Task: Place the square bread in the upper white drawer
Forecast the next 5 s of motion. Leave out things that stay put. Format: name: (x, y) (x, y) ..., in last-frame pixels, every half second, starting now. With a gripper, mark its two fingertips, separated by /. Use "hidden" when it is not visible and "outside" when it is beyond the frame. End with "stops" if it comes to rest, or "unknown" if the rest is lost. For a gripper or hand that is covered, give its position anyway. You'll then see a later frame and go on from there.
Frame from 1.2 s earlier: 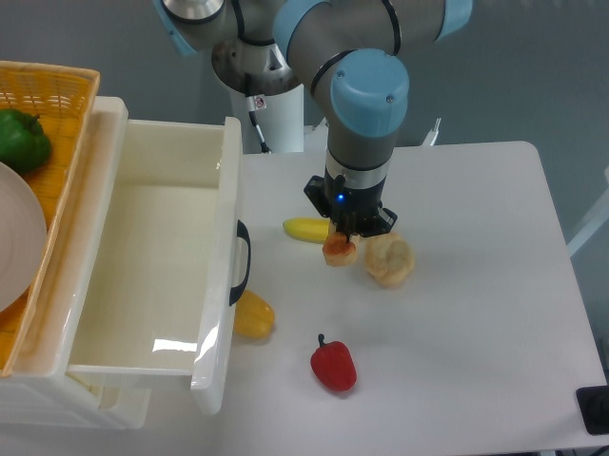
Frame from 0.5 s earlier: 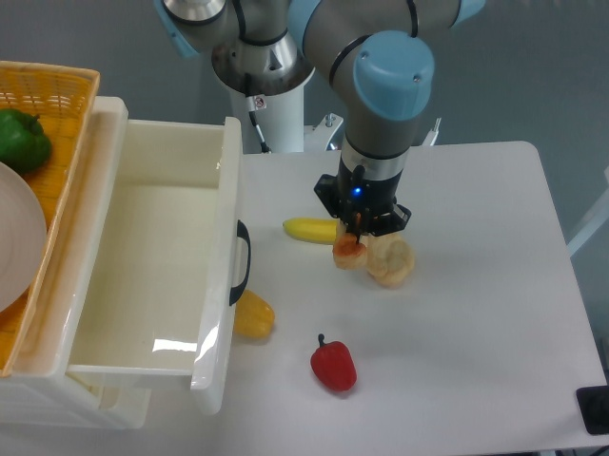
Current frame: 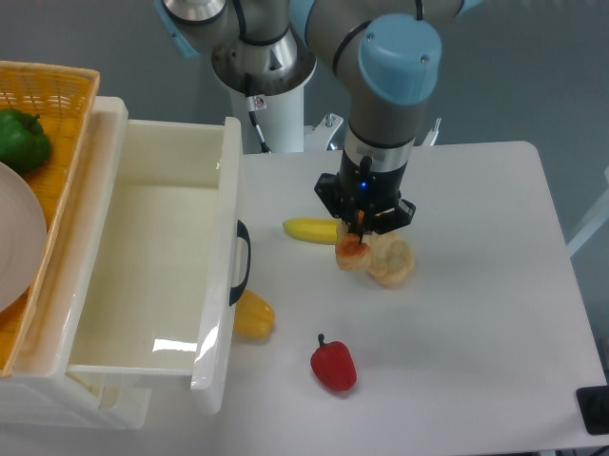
square bread: (352, 247) (341, 221) (298, 197) (251, 201) (205, 212) (159, 223) (155, 222) (152, 216) (162, 221) (171, 226) (178, 241)
gripper: (358, 241)/(351, 239) (352, 218)/(345, 216) (307, 186)/(300, 185) (234, 193)/(226, 191) (191, 213)/(171, 207) (186, 226)/(153, 215) (192, 227)/(149, 213) (211, 228)/(146, 206) (222, 229)/(153, 207) (234, 235)/(165, 215) (240, 249)/(173, 231)

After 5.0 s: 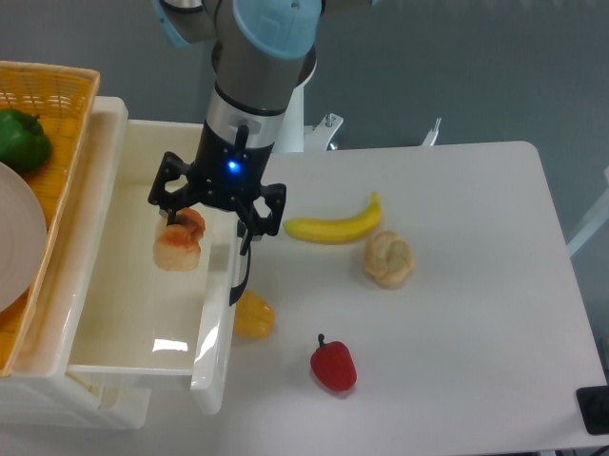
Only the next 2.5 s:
square bread: (178, 241) (177, 254) (167, 276) (160, 292) stops
gripper: (240, 249)/(173, 231) (242, 258)/(175, 240) (248, 257)/(181, 240) (276, 257)/(210, 240) (336, 248)/(269, 237) (369, 242)/(307, 229)

